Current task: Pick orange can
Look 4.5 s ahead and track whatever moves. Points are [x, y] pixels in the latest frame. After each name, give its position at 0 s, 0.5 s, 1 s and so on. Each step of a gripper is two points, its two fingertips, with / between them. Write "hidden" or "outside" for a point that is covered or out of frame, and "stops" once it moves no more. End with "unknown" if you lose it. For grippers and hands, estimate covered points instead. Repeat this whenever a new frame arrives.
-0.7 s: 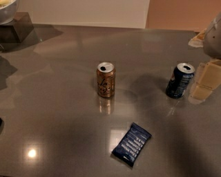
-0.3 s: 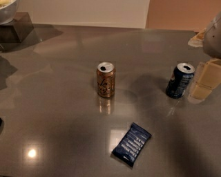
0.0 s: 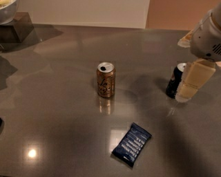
orange can: [106, 80] [106, 80] [106, 80] [106, 80] [106, 80] [106, 80] [106, 80] [109, 77] [113, 71] [115, 66]
robot gripper: [181, 100]/[179, 44] [155, 98]/[156, 48] [135, 98]/[137, 52] [120, 97]/[124, 55] [110, 96]/[116, 57] [107, 89]/[112, 60] [104, 82]/[108, 64] [107, 79]/[110, 61] [112, 73]/[114, 54] [116, 68]/[117, 48]

